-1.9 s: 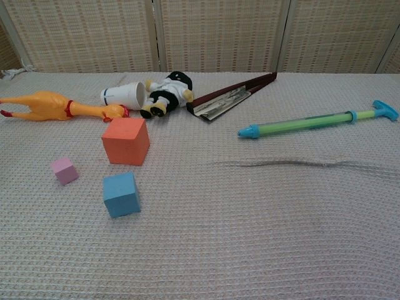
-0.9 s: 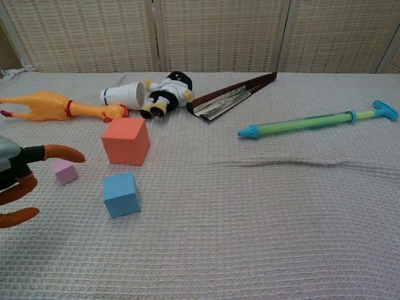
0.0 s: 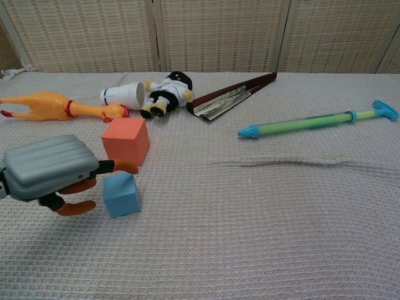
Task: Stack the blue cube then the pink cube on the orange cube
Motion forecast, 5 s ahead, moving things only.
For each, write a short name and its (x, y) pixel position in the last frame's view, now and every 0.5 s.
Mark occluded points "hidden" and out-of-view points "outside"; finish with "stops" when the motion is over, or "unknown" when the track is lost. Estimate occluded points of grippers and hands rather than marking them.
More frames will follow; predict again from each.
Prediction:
blue cube: (121, 194) (121, 196) (112, 177) (93, 139) (96, 109) (120, 108) (126, 112) (124, 118) stops
robot's left hand: (84, 201) (94, 201) (93, 194) (63, 137) (68, 103) (108, 104) (110, 108) (110, 116) (110, 116) (108, 113) (108, 114)

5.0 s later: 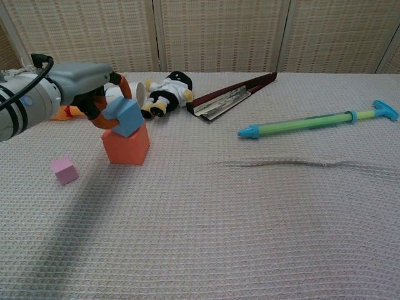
robot's left hand: (108, 114) (107, 114) (109, 114) (106, 114) (72, 124) (20, 183) (33, 183) (40, 176) (47, 177) (45, 174) (41, 173)

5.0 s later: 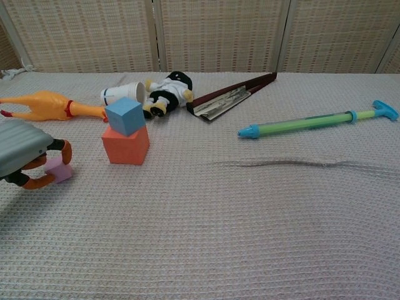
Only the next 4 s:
pink cube: (58, 169) (54, 156) (49, 112) (91, 98) (114, 94) (124, 94) (125, 96) stops
robot's left hand: (41, 173) (36, 162) (31, 115) (78, 98) (104, 95) (115, 95) (114, 97) (114, 98) (107, 97)

